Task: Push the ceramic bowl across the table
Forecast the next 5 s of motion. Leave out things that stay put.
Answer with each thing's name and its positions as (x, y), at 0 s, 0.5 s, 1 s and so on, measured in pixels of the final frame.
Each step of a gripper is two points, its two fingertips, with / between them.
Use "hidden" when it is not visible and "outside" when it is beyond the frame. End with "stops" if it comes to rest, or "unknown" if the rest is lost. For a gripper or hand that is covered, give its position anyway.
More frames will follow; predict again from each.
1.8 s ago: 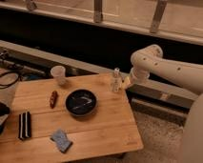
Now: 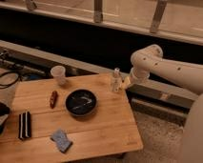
robot's right gripper: (123, 88)/(143, 84) (122, 89)/(142, 84) (124, 88)/(137, 84) (128, 86)/(130, 86) (125, 88)/(126, 87) (121, 89)/(122, 88) (117, 90)/(118, 89) (112, 91)/(113, 90) (110, 92)/(111, 92) (106, 93)/(107, 92) (103, 95)/(104, 95)

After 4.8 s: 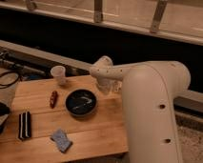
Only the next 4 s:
black ceramic bowl: (81, 103) (81, 103) (78, 104) (71, 107) (62, 110) (54, 114) (46, 117) (40, 120) (37, 122)
black and white striped pouch: (25, 126) (25, 126) (25, 126) (25, 126) (25, 126) (24, 126) (24, 126) (20, 128) (16, 130)
robot's right gripper: (104, 94)/(105, 94) (100, 96)/(101, 96) (95, 98)/(96, 98) (91, 102)/(92, 101) (85, 105)/(86, 104) (78, 108)/(79, 107) (70, 109)/(71, 108) (61, 109)/(62, 108) (56, 111)/(57, 110)

